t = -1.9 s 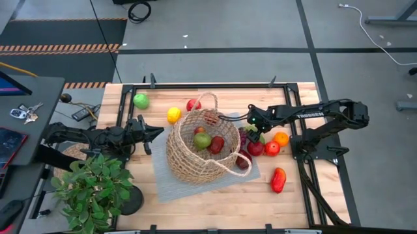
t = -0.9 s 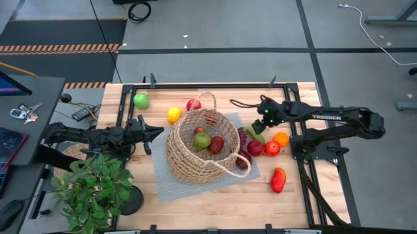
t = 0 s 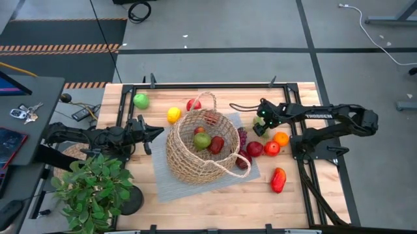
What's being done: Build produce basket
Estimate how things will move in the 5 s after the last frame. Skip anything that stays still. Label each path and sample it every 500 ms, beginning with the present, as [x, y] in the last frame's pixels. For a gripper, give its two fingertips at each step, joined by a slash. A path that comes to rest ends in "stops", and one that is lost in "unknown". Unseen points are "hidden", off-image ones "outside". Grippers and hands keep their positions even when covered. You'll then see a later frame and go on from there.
green cucumber: [262, 127] [264, 126] [261, 119] [258, 111] [253, 110] [248, 113] [242, 117] [241, 117] [235, 115] stops
robot's right gripper: [256, 129]/[266, 122] [258, 127]/[268, 121] [261, 127]/[267, 123] [253, 116]/[257, 113] [245, 108]/[247, 103] [241, 114]/[241, 107] [237, 122]/[237, 114] [236, 121]/[236, 113] [228, 120]/[229, 112] stops

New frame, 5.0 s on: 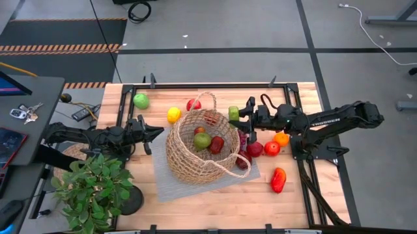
green cucumber: [234, 117] [231, 112] [230, 110] [230, 109] [229, 107] [229, 105] [217, 112] [205, 121] [207, 128] [212, 129] [213, 129]
robot's right gripper: [228, 120]/[229, 113] [226, 117]/[226, 109] [224, 115]/[225, 106] [225, 112]/[226, 105] [224, 113]/[225, 105] [225, 103]/[227, 99] [213, 118]/[214, 112] [203, 129]/[204, 122] [207, 139]/[208, 132] [212, 130]/[214, 122] [210, 130]/[213, 118]

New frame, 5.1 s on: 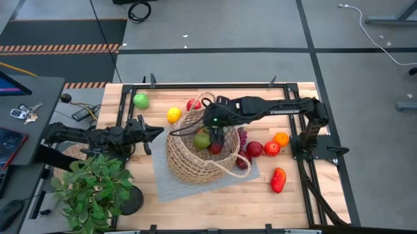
round dark red fruit: [255, 149] [255, 149] [255, 149] [255, 149] [255, 149] [255, 148] [254, 148] [253, 146] [253, 140] [254, 125] [252, 121]
robot's right gripper: [209, 129]/[211, 115] [231, 120]/[235, 107] [251, 132]/[257, 122] [246, 146]/[253, 135] [247, 150]/[253, 137] [248, 152]/[254, 140] [247, 153]/[252, 142] [245, 149]/[250, 138] [246, 146]/[251, 135] [247, 124]/[254, 112] [245, 123]/[249, 111]

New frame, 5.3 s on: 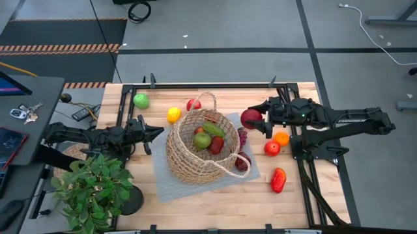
round dark red fruit: [251, 119] [246, 116] [233, 116] [225, 115] [218, 114] [218, 114] [218, 115] [217, 118] [211, 122] [205, 127] [201, 130]
robot's right gripper: [245, 121]/[248, 109] [245, 116]/[245, 105] [228, 119]/[228, 106] [216, 126]/[215, 106] [213, 124]/[210, 110] [214, 125]/[211, 114] [211, 126]/[212, 107] [210, 127]/[212, 109] [202, 135]/[205, 119] [195, 139]/[195, 123] [196, 139]/[195, 122]

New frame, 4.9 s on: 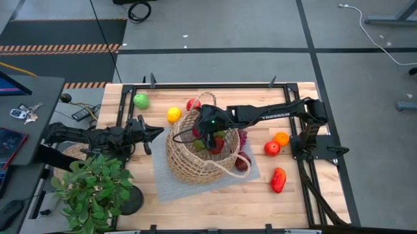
round dark red fruit: [201, 130] [200, 128] [197, 129] [187, 136] [183, 140] stops
bright red pomegranate: hidden hidden hidden [213, 113] [213, 113] [213, 113] [213, 113] [213, 113] [213, 112] [216, 106] [221, 96]
small red-orange fruit: [198, 133] [194, 137] [188, 141] [185, 143] hidden hidden hidden hidden hidden hidden hidden
robot's right gripper: [196, 139]/[195, 122] [195, 139]/[194, 121] [203, 135]/[203, 115] [219, 116]/[222, 97] [230, 105]/[236, 91] [226, 110]/[230, 99] [214, 109]/[216, 97] [208, 111]/[210, 99] [208, 115]/[212, 103] [211, 116]/[214, 105] [214, 101]/[220, 91]

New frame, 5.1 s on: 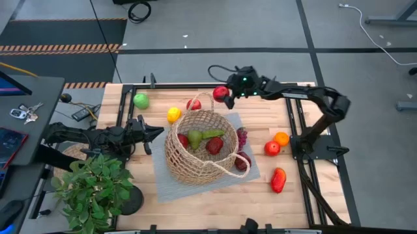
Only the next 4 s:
bright red pomegranate: [222, 94] [230, 104] [236, 116] [234, 133] [237, 131] [237, 132] [237, 131] [229, 128] [224, 126]
robot's right gripper: [216, 98]/[222, 88] [226, 102]/[226, 89] [237, 123]/[236, 106] [234, 142]/[231, 124] [238, 141]/[235, 122] [238, 142]/[235, 123] [237, 140]/[235, 121] [223, 137]/[222, 119] [224, 135]/[223, 117]

